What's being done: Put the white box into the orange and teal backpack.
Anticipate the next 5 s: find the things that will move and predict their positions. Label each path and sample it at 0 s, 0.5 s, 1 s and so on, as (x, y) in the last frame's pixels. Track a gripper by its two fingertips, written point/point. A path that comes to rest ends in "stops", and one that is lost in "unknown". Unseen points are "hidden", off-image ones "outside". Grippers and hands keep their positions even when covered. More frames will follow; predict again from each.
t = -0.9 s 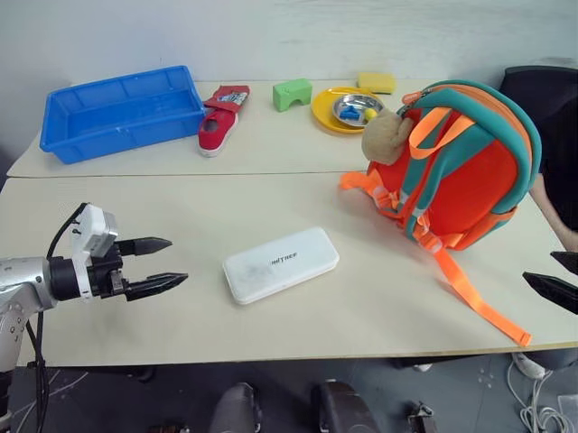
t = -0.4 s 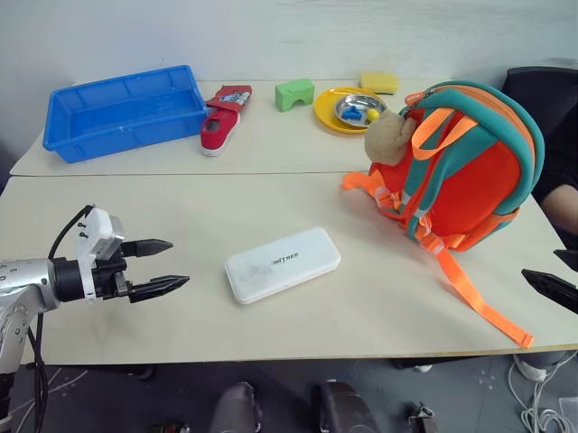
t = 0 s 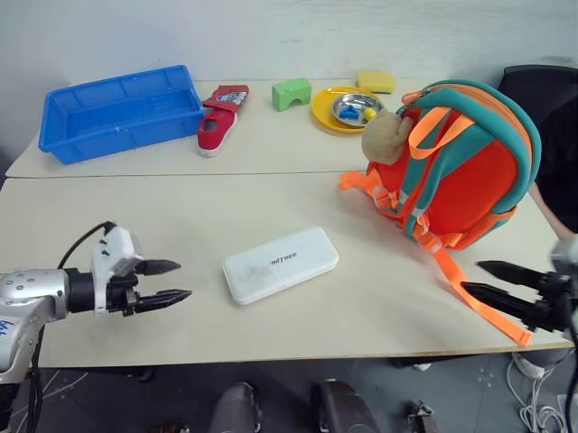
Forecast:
white box: (282, 265) (282, 265) (294, 262) (292, 258) (292, 258) (294, 255) (298, 246) (296, 220) (286, 198) (273, 180) (290, 174)
orange and teal backpack: (459, 166) (459, 166) (459, 166) (459, 166) (459, 166) (479, 170) (477, 169) (467, 165) (466, 165) (468, 166) (468, 183)
beige plush bear zipper charm: (387, 137) (387, 137) (387, 137) (387, 137) (387, 137) (406, 139) (404, 138) (394, 136) (392, 136) (392, 136) (392, 162)
left gripper: (181, 265)/(192, 292) (218, 275)/(219, 279) (236, 264)/(238, 268) (236, 248)/(237, 251) (232, 251)/(229, 253) (270, 248)/(266, 253) (287, 249)/(282, 252) (280, 225)/(276, 229) (271, 205)/(268, 210) (262, 188)/(259, 194) (274, 185)/(271, 187)
right gripper: (476, 263)/(460, 283) (373, 255)/(371, 258) (346, 241)/(345, 244) (348, 256)/(347, 259) (350, 256)/(349, 259) (351, 257)/(350, 260) (370, 257)/(364, 262) (446, 241)/(415, 250) (457, 200)/(416, 211) (434, 182)/(398, 191) (439, 199)/(410, 212)

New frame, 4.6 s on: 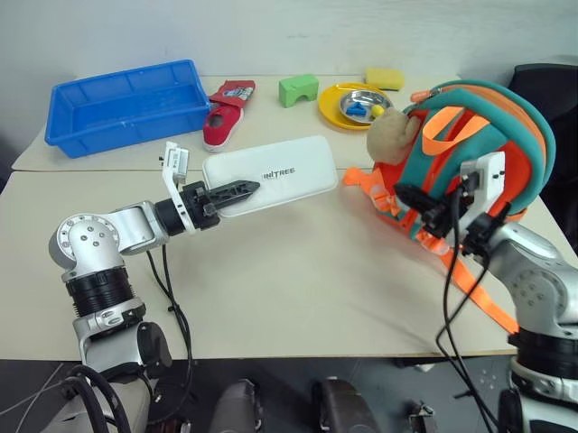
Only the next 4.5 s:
white box: (271, 176) (295, 173) (319, 170) (342, 180) hidden hidden hidden hidden hidden hidden
orange and teal backpack: (468, 166) (468, 187) (468, 208) (466, 220) (454, 218) (450, 219) (451, 221) (456, 225) (458, 231) (460, 229)
beige plush bear zipper charm: (392, 136) (392, 169) (393, 201) (388, 227) (376, 230) (356, 207) (354, 181) (358, 174) (357, 176) (317, 210)
left gripper: (260, 185)/(257, 190) (277, 185)/(274, 186) (295, 184)/(291, 182) (327, 194)/(322, 191) (389, 192)/(386, 206) (367, 175)/(370, 212) (355, 157)/(363, 204) (329, 135)/(340, 179) (353, 154)/(360, 187) (319, 195)/(322, 221)
right gripper: (430, 179)/(395, 187) (442, 205)/(414, 219) (454, 231)/(434, 251) (453, 243)/(437, 265) (429, 238)/(411, 261) (423, 243)/(404, 266) (423, 244)/(404, 267) (428, 245)/(409, 269) (433, 253)/(415, 276) (464, 251)/(448, 274)

